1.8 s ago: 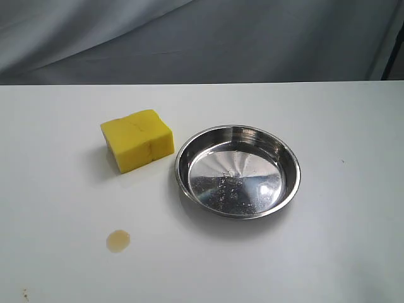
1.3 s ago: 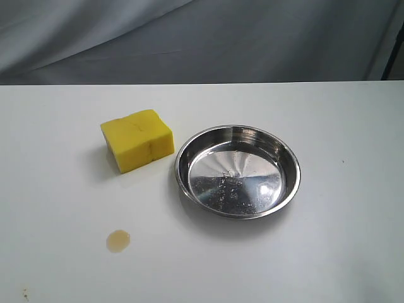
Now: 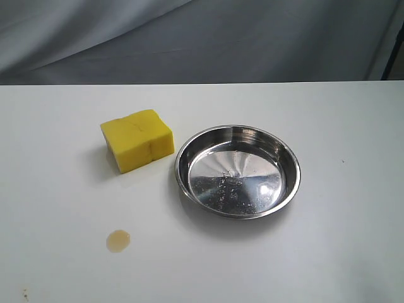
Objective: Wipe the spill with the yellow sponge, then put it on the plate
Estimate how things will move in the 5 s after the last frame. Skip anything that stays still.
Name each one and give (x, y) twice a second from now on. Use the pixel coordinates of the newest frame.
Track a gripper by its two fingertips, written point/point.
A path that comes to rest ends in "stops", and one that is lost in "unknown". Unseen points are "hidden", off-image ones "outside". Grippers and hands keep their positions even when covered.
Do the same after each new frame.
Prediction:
robot's left gripper: outside outside outside outside outside (20, 51)/(21, 51) (23, 42)/(23, 42) (115, 100)/(115, 100) (111, 101)/(137, 123) (105, 84)/(140, 111) (108, 93)/(142, 118)

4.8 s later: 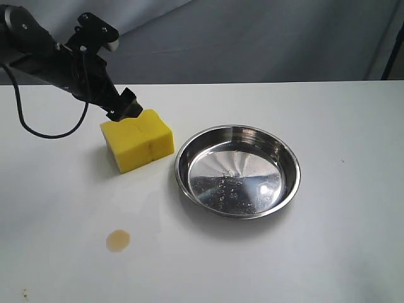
robot's left gripper: (106, 85)/(140, 112) (106, 86)/(141, 112) (105, 81)/(140, 107) (113, 111)/(145, 135) (115, 110)/(148, 134) (120, 104)/(148, 130) (127, 128)/(154, 151) (128, 128)/(154, 151) (123, 117)/(149, 143) (123, 108)/(149, 135) (132, 120)/(153, 149)

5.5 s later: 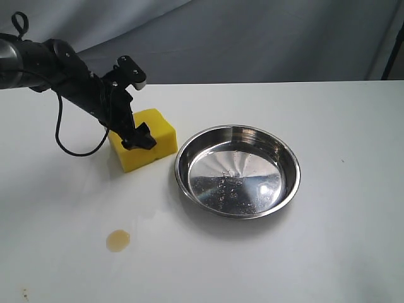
yellow sponge: (142, 140) (143, 140) (139, 146) (130, 143) (110, 132) (92, 131) (85, 131) (86, 132) (87, 133) (87, 145) (84, 156)
robot's left gripper: (131, 115)/(153, 144) (133, 124)/(153, 150) (141, 138)/(146, 145) (129, 136)/(134, 143) (107, 126)/(113, 133) (92, 121)/(98, 128) (81, 130)/(87, 138) (85, 128)/(92, 135) (88, 127)/(95, 134) (88, 138)/(95, 145) (85, 150)/(90, 158)

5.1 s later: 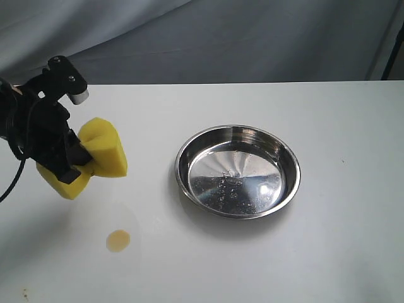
yellow sponge: (83, 158) (85, 181) (87, 204) (104, 224) (132, 240) (114, 233) (73, 217) (104, 243) (112, 208) (120, 214) (140, 229)
robot's left gripper: (84, 150)/(90, 158) (86, 178)/(90, 185) (88, 204)/(92, 211) (106, 219)/(109, 227) (140, 244)/(141, 254) (117, 239)/(118, 248) (59, 214)/(62, 222) (104, 244)/(103, 253) (123, 211)/(125, 219) (106, 201)/(111, 203) (142, 231)/(146, 232)

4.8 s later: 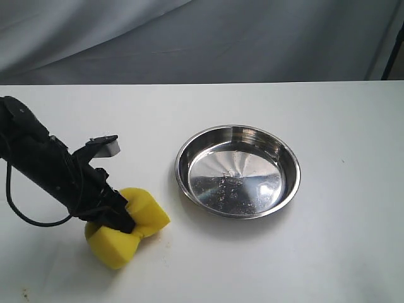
yellow sponge: (126, 227) (155, 240) (176, 263) (148, 261) (98, 242) (89, 233) (123, 233) (158, 244) (103, 222) (66, 211) (71, 207)
robot's left gripper: (126, 226)/(131, 227) (160, 232)/(164, 232) (177, 263)/(181, 266) (142, 265)/(147, 267) (84, 242)/(90, 241) (77, 235)/(83, 234) (124, 234)/(130, 237) (164, 252)/(169, 255) (95, 225)/(102, 226) (51, 215)/(58, 214) (70, 217)/(76, 219)

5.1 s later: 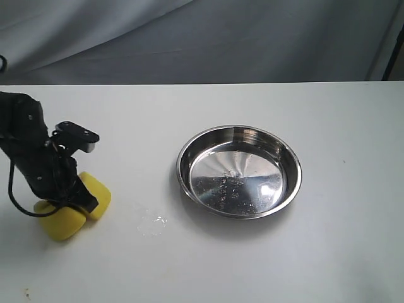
yellow sponge: (73, 206) (133, 192) (190, 159) (221, 115) (249, 126) (234, 150) (212, 153) (195, 155) stops
round steel plate: (239, 172) (248, 166) (265, 157) (276, 150) (273, 151) (258, 153) (233, 155) (213, 157) stops
robot's left gripper: (76, 216)/(81, 220) (132, 209)/(136, 213) (196, 152)/(200, 155) (220, 108)/(224, 111) (246, 132)/(250, 135) (224, 156)/(227, 160) (187, 157)/(192, 163) (169, 121)/(196, 137) (18, 47)/(62, 54) outside outside

